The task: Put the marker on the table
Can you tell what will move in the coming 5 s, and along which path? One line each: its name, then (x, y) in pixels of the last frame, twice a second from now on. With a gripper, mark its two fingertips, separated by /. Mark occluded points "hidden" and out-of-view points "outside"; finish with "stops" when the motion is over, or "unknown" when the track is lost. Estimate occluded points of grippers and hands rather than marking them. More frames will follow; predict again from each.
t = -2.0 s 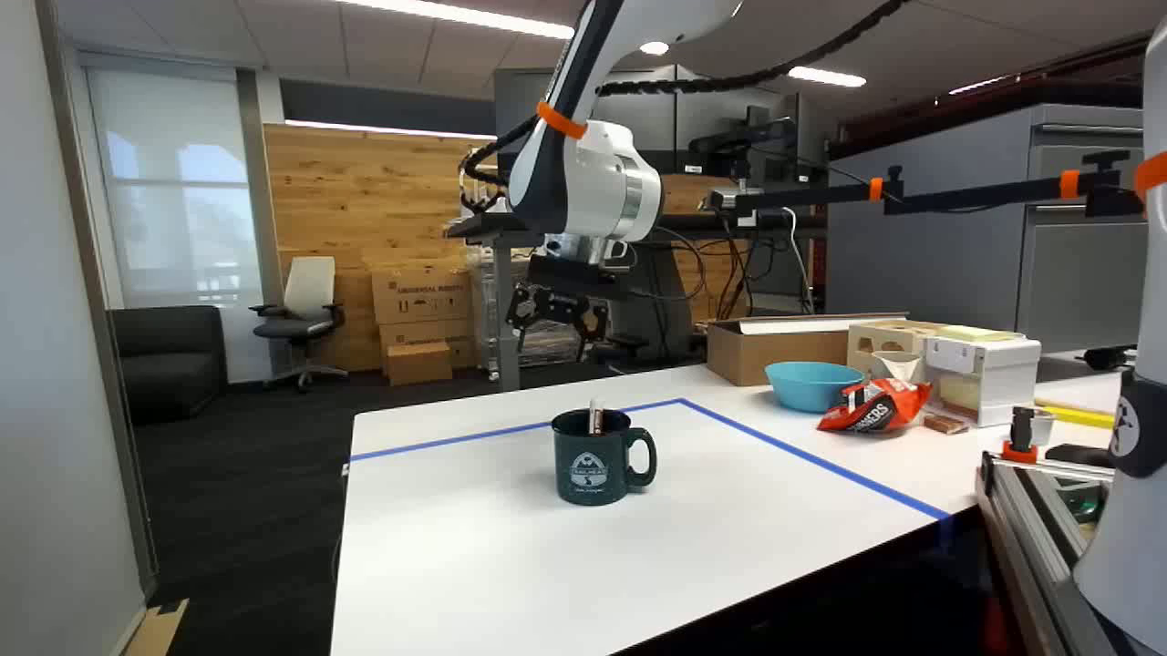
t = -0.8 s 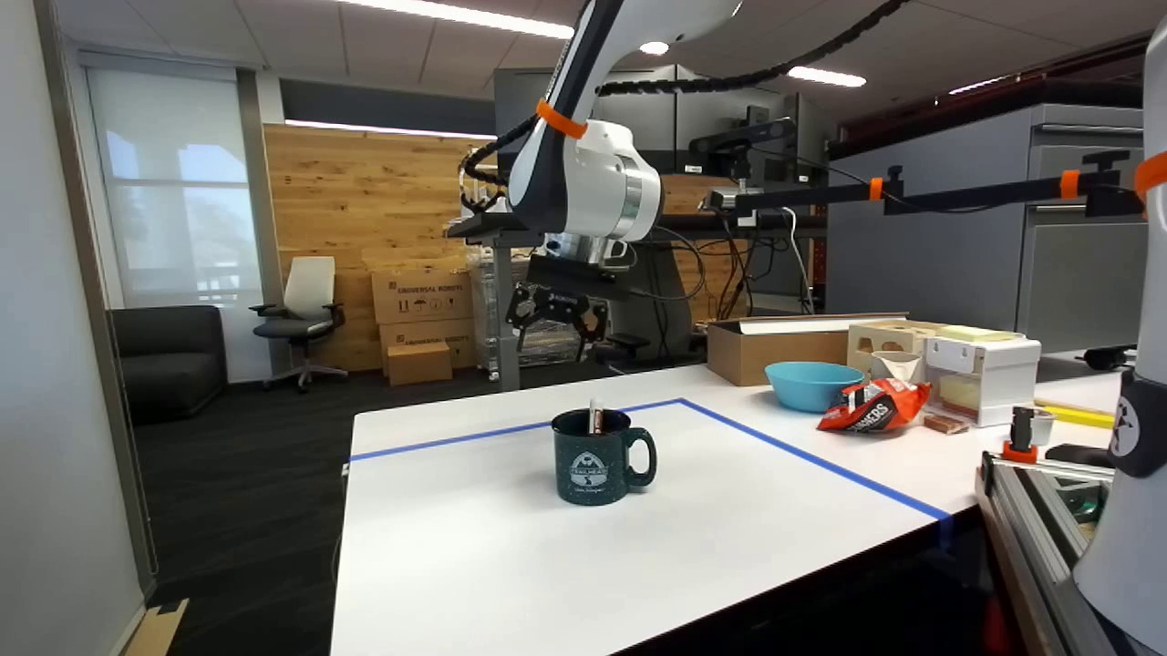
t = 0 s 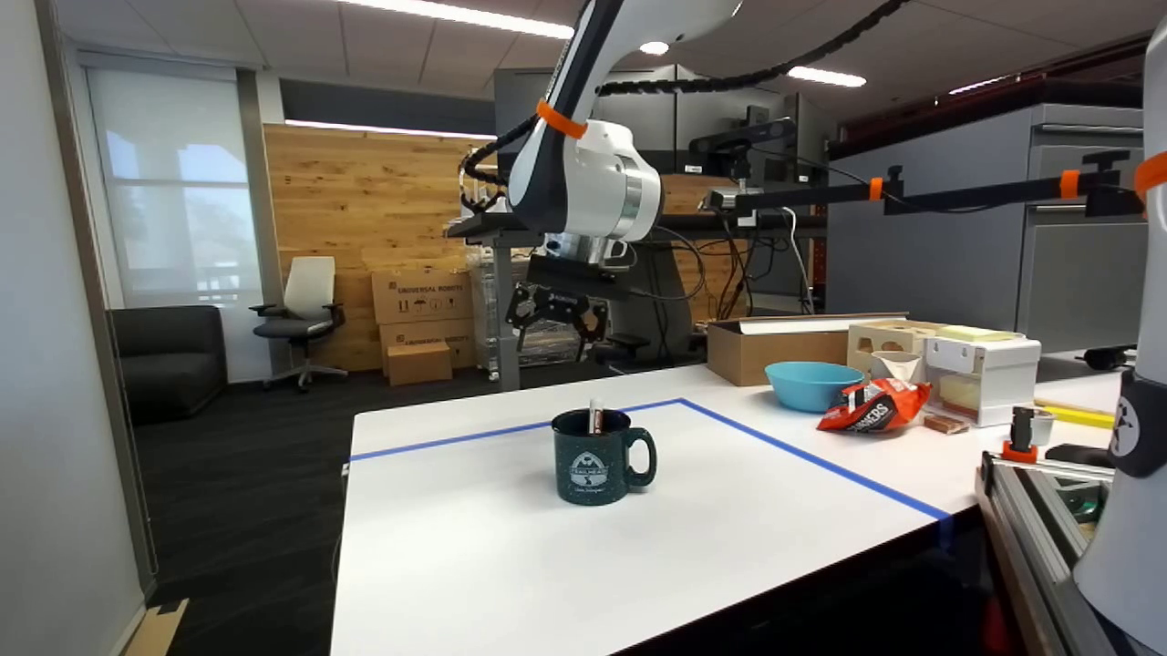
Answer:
gripper: (574, 359)/(521, 349) (577, 358)/(523, 347) (606, 337)/(550, 325) (623, 363)/(566, 354) (621, 382)/(562, 374) (617, 400)/(555, 394) (616, 408)/(556, 405) (609, 413)/(570, 412) (612, 414)/(573, 414) (623, 425)/(586, 427) (618, 441)/(603, 443)

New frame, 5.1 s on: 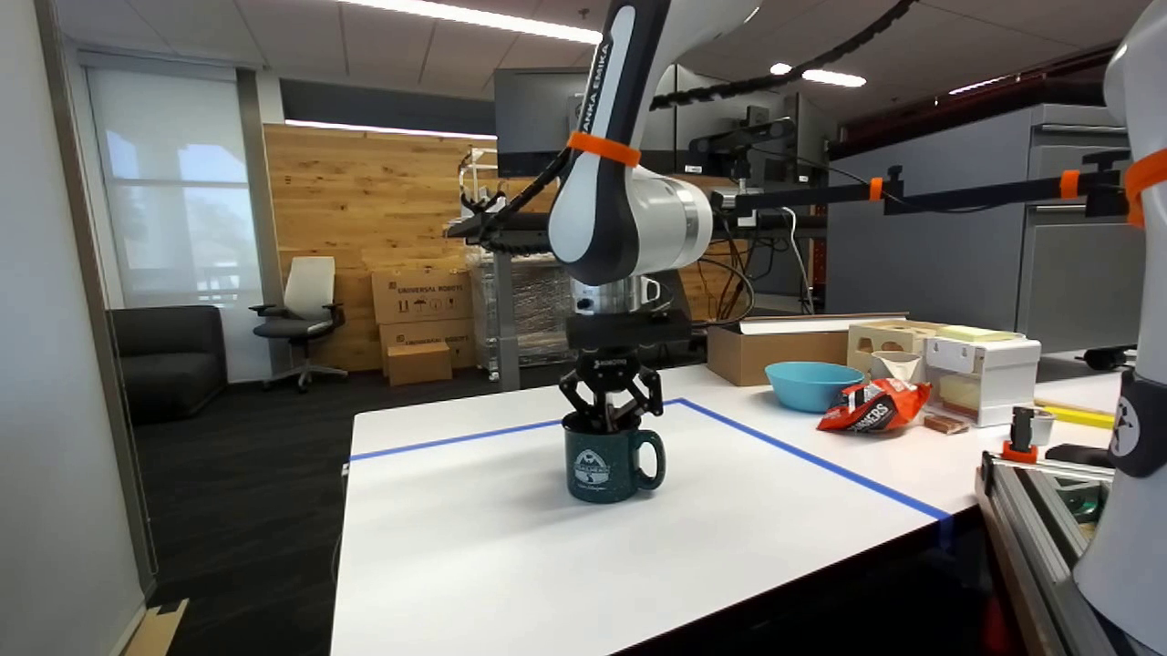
gripper: (614, 441)/(604, 442) (602, 436)/(602, 436) (610, 417)/(588, 421) (626, 402)/(575, 413) (627, 407)/(580, 418) (624, 407)/(581, 419) (618, 415)/(580, 427) (614, 427)/(578, 440) (609, 435)/(585, 445) (593, 440)/(589, 441) (584, 435)/(583, 435)

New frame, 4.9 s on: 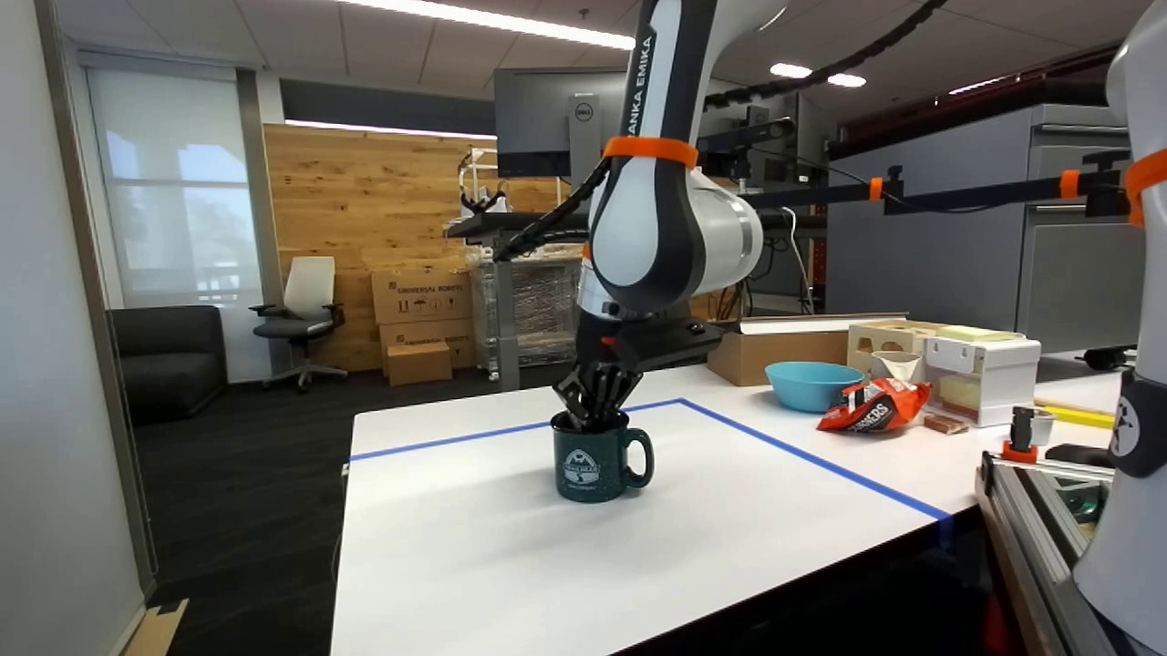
marker with orange cap: hidden (591, 437) (585, 437) (585, 437) hidden hidden (567, 421) (554, 369) (582, 348) (624, 391) (631, 419)
gripper: (586, 437)/(586, 438) (591, 424)/(569, 431) (587, 416)/(564, 425) (589, 420)/(566, 430) (587, 430)/(568, 438) (575, 436)/(565, 441) (553, 400)/(542, 404) (544, 356)/(533, 357) (581, 333)/(571, 334) (627, 379)/(618, 382) (628, 413)/(619, 416)

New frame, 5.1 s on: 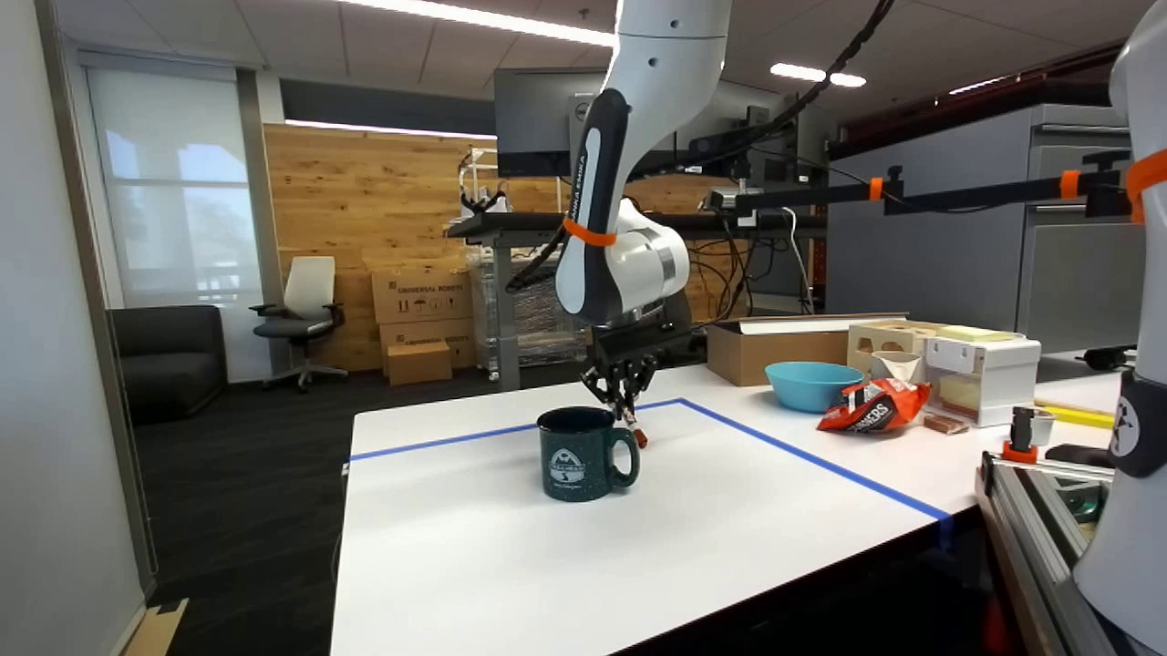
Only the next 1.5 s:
gripper: (628, 414)/(618, 417) (631, 411)/(598, 421) (609, 375)/(562, 383) (615, 342)/(565, 347)

